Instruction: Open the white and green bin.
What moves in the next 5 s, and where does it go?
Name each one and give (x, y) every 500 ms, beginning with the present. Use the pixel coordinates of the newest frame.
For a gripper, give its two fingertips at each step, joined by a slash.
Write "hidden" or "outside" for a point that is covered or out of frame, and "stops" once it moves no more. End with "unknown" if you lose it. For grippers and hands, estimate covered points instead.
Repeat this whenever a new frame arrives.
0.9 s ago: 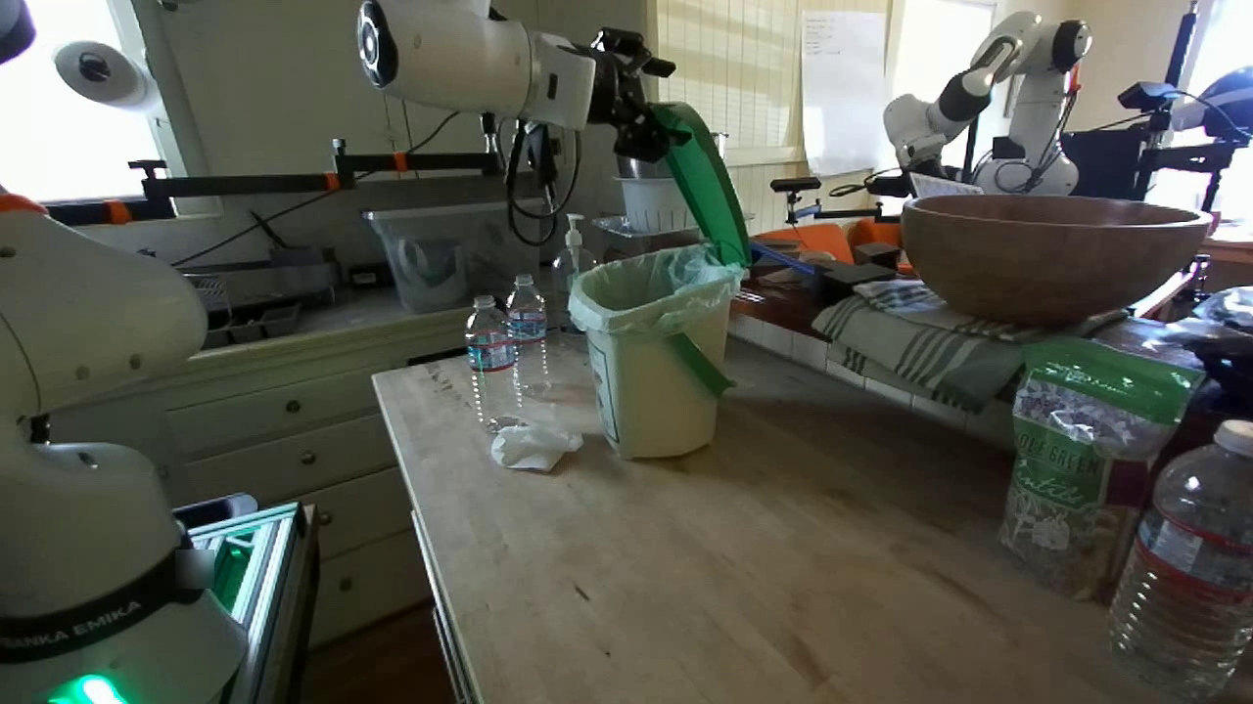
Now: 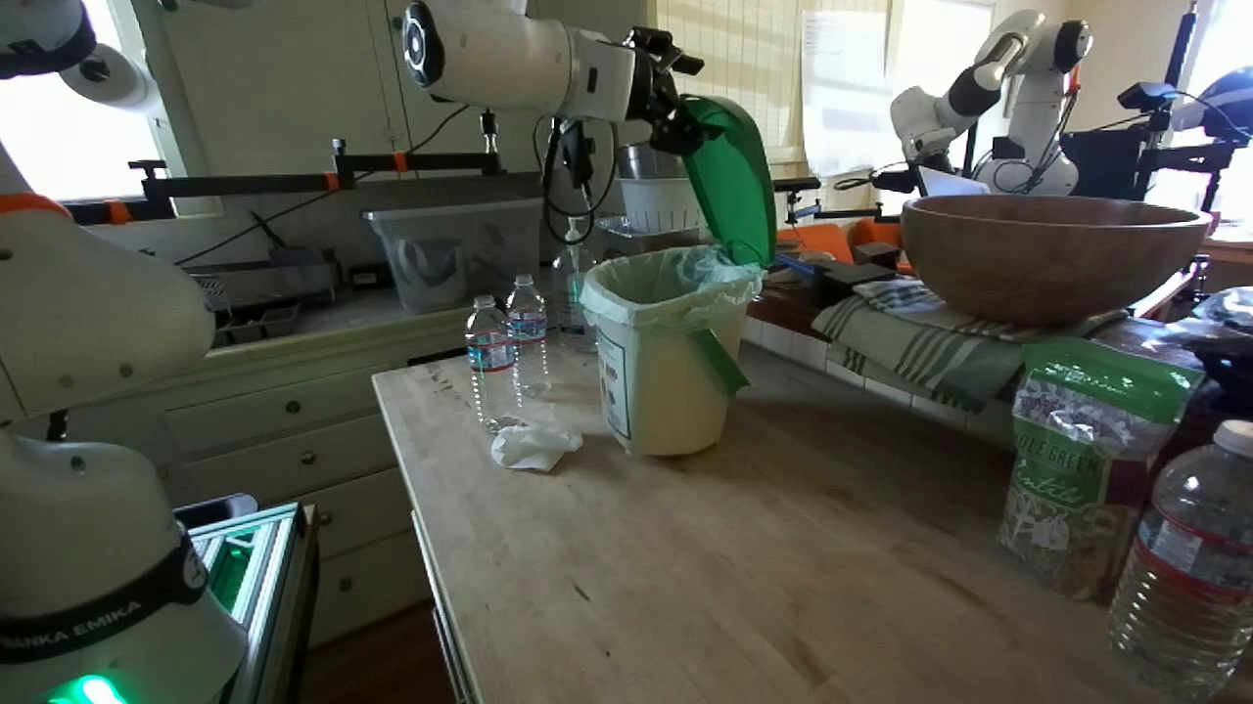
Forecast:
gripper: (717, 134)/(699, 75) (727, 116)/(704, 58) (714, 130)/(691, 74) (677, 151)/(657, 97) (648, 168)/(632, 115) (625, 173)/(614, 124) (615, 198)/(612, 151) (600, 233)/(603, 186) (559, 232)/(569, 189) (543, 177)/(554, 144) (545, 165)/(554, 136)

